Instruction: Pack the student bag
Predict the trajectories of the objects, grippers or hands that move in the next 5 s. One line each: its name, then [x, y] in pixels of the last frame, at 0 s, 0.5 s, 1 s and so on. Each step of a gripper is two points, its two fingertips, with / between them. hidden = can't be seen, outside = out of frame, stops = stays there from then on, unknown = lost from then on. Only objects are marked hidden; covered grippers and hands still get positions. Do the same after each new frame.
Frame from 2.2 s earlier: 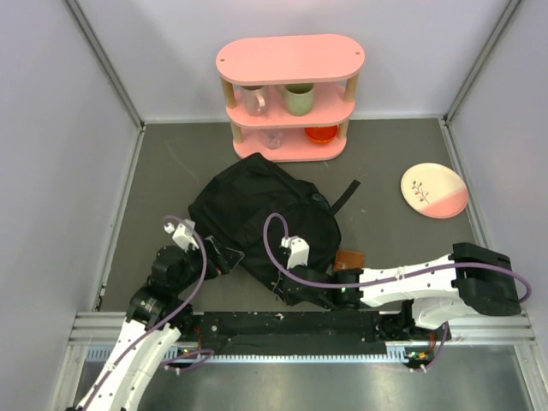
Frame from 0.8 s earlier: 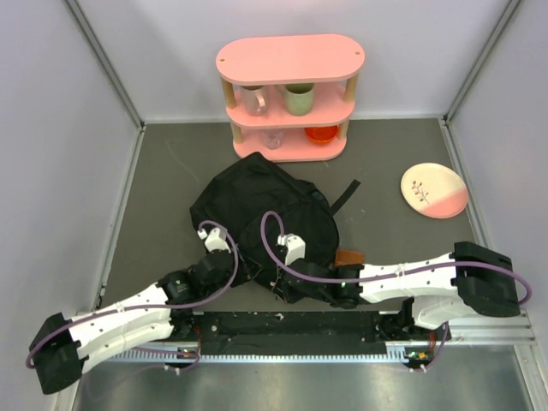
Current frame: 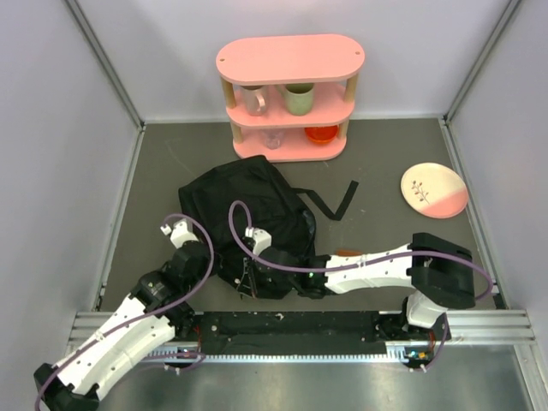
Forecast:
black backpack: [249, 222] [248, 223] [248, 222] [245, 216] [243, 216] [244, 217] [246, 217] [263, 219] [280, 220] [283, 213] [276, 214]
robot's left gripper: [218, 257]/[218, 257] [224, 261]/[237, 255] [238, 267]/[238, 266] [226, 252]/[226, 252] [224, 256]/[224, 256] [216, 260]/[235, 249] [226, 276]/[239, 264] [240, 272]/[240, 272] [259, 267]/[259, 267] [244, 239]/[244, 239] [237, 239]/[237, 239]
robot's right gripper: [238, 289]/[239, 289] [243, 295]/[243, 294] [246, 296]/[246, 295] [234, 285]/[234, 285] [251, 286]/[251, 286] [258, 291]/[258, 291] [255, 291]/[255, 291] [253, 304]/[253, 303] [255, 304]/[255, 303] [257, 271]/[257, 271] [248, 274]/[248, 274]

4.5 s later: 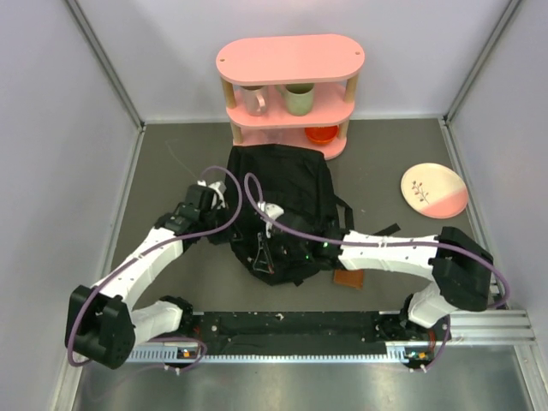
black backpack: [283, 212] [276, 214] [276, 214] [276, 212] [277, 213] [273, 217] [273, 218] [271, 217] [269, 216] stops
robot's left gripper: [240, 236]/[240, 236] [236, 240]/[236, 240] [236, 240]/[236, 240] [236, 236]/[236, 236] [232, 229]/[236, 226] [219, 244]/[236, 234] [239, 268]/[241, 266] [238, 265]/[238, 265] [227, 257]/[227, 257] [217, 248]/[217, 247] [208, 250]/[225, 236]
robot's right gripper: [255, 267]/[255, 267] [248, 274]/[248, 274] [249, 276]/[249, 276] [253, 276]/[253, 276] [257, 277]/[257, 277] [255, 285]/[255, 285] [253, 285]/[253, 284] [261, 293]/[262, 293] [270, 290]/[270, 290] [269, 286]/[269, 285] [265, 286]/[265, 286]

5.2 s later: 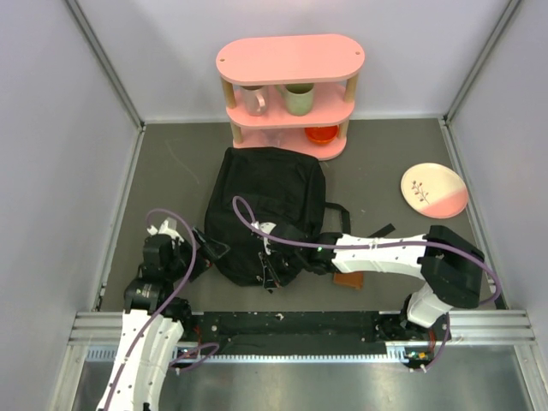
robot's left gripper: [210, 263]/[227, 247] [216, 278]/[228, 261] [227, 281]/[241, 265] [236, 274]/[241, 268] [239, 270]/[239, 269] [240, 270]/[240, 269] [240, 269]/[240, 269] [240, 269]/[240, 269] [240, 269]/[240, 269] [240, 269]/[240, 269] [234, 264]/[234, 264]
robot's right gripper: [265, 286]/[265, 286] [265, 285]/[265, 285] [264, 285]/[264, 285] [264, 285]/[264, 285] [264, 286]/[265, 285] [262, 286]/[267, 283] [256, 282]/[266, 277] [258, 282]/[266, 278] [261, 281]/[262, 280] [264, 279]/[264, 279] [279, 272]/[279, 272]

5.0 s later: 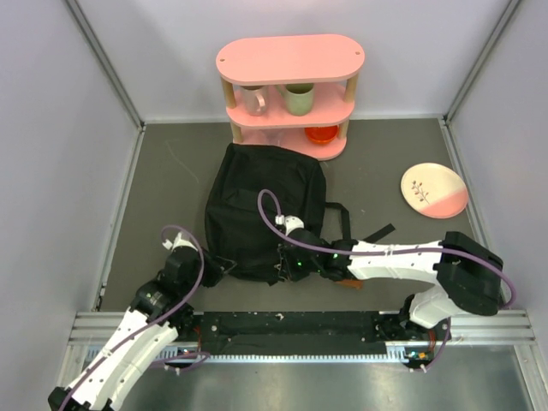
black backpack: [265, 212] [262, 214] [260, 216] [259, 216] [261, 213] [254, 211] [251, 208] [249, 209] [248, 210] stops
robot's left gripper: [233, 263]/[233, 263] [222, 261]/[222, 261] [211, 262]/[232, 245] [226, 277]/[243, 259] [239, 269]/[240, 269] [216, 259]/[216, 258] [213, 252]/[213, 252] [212, 250]/[212, 250] [208, 254]/[211, 250] [203, 261]/[220, 243] [209, 279]/[224, 260]
robot's right gripper: [281, 272]/[282, 272] [289, 274]/[289, 273] [286, 274]/[286, 274] [284, 272]/[284, 272] [285, 271]/[285, 271] [279, 269]/[279, 269] [283, 265]/[284, 265] [290, 255]/[290, 255] [315, 269]/[319, 268] [296, 256]/[312, 251] [295, 239]/[304, 239]

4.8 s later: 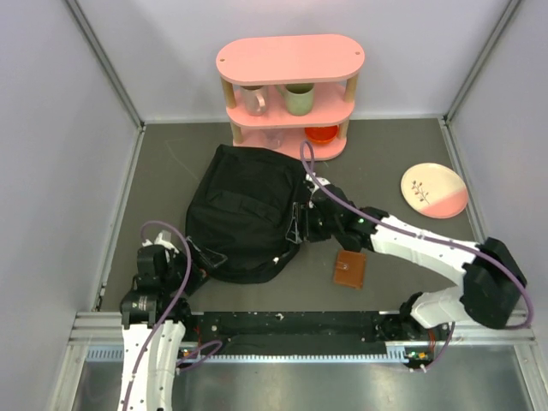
robot's left gripper: [209, 276]/[224, 257] [217, 277]/[228, 259] [220, 279]/[230, 261] [221, 278]/[231, 262] [224, 278]/[235, 260] [236, 269]/[239, 264] [238, 261]/[239, 261] [239, 259]/[239, 258] stops
robot's right gripper: [288, 236]/[304, 234] [305, 253]/[305, 253] [306, 255]/[307, 255] [300, 255]/[300, 255] [283, 251]/[285, 251] [291, 257]/[294, 257] [292, 254]/[302, 255] [264, 269]/[272, 271] [257, 269]/[264, 272] [261, 268]/[261, 268] [285, 265]/[285, 265]

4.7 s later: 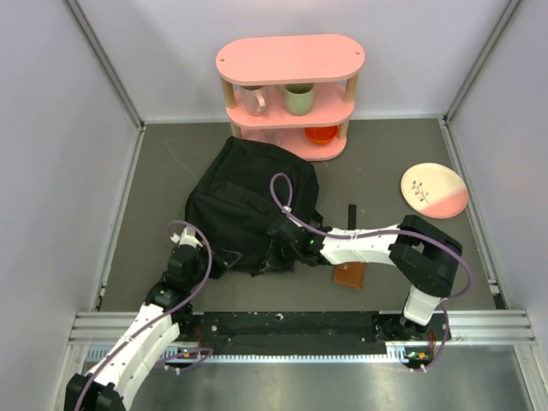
black backpack: [251, 207] [250, 207] [250, 206] [250, 206] [250, 206] [250, 206] [250, 206] [251, 204] [254, 205] [257, 206] [263, 212]
robot's left gripper: [239, 254]/[239, 254] [238, 256]/[238, 256] [237, 257]/[237, 257] [237, 257]/[237, 257] [237, 258]/[237, 257] [236, 258]/[237, 258] [237, 258]/[237, 258] [237, 255]/[237, 255] [240, 255]/[240, 255] [247, 255]/[247, 255] [257, 267]/[258, 267]
robot's right gripper: [262, 269]/[263, 269] [294, 254]/[294, 254] [305, 249]/[306, 249] [276, 244]/[286, 244] [275, 250]/[284, 252] [277, 253]/[278, 254] [283, 240]/[283, 240] [297, 232]/[297, 232] [303, 224]/[304, 224] [319, 209]/[319, 209] [325, 207]/[342, 215]

